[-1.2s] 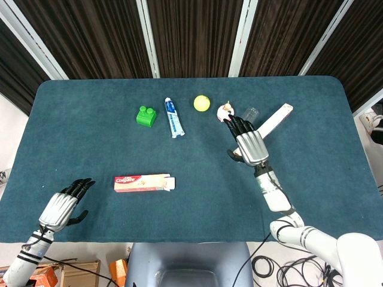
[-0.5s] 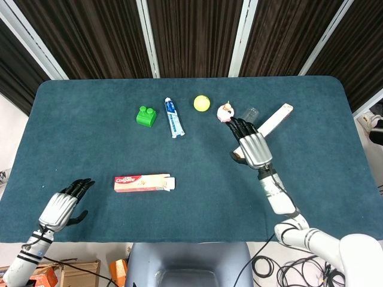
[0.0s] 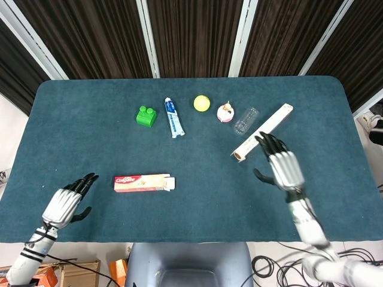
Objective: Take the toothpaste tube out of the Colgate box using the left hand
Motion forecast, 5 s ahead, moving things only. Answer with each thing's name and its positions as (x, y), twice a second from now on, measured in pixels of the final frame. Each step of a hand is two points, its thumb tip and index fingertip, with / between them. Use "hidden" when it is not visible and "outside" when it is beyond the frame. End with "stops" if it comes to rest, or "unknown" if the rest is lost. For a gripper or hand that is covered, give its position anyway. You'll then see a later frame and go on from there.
Colgate toothpaste box: (144, 183) (144, 183) (144, 183) (144, 183) (144, 183) (140, 183) (121, 178) (102, 169) (83, 153) (100, 168) (124, 195)
left robot hand: (90, 207)/(99, 176) (101, 199)/(109, 168) (119, 194)/(126, 167) (119, 193)/(124, 167) (119, 192)/(122, 172) (114, 190)/(117, 171) (94, 184)/(98, 163) (77, 175)/(81, 153) (58, 160)/(60, 137) (71, 175)/(75, 153) (95, 201)/(100, 180)
right robot hand: (254, 170)/(256, 136) (298, 214)/(299, 178) (299, 228)/(296, 194) (297, 237)/(291, 204) (296, 239)/(288, 206) (295, 239)/(287, 207) (295, 239)/(286, 207) (295, 240)/(286, 207) (294, 240)/(285, 208) (293, 242)/(283, 210) (293, 243)/(282, 211)

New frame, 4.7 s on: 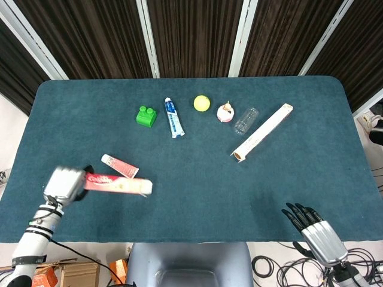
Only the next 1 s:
Colgate toothpaste box: (117, 184) (129, 202) (130, 202)
left robot hand: (87, 190)/(92, 169) (100, 207)/(106, 188) (86, 205)/(93, 176)

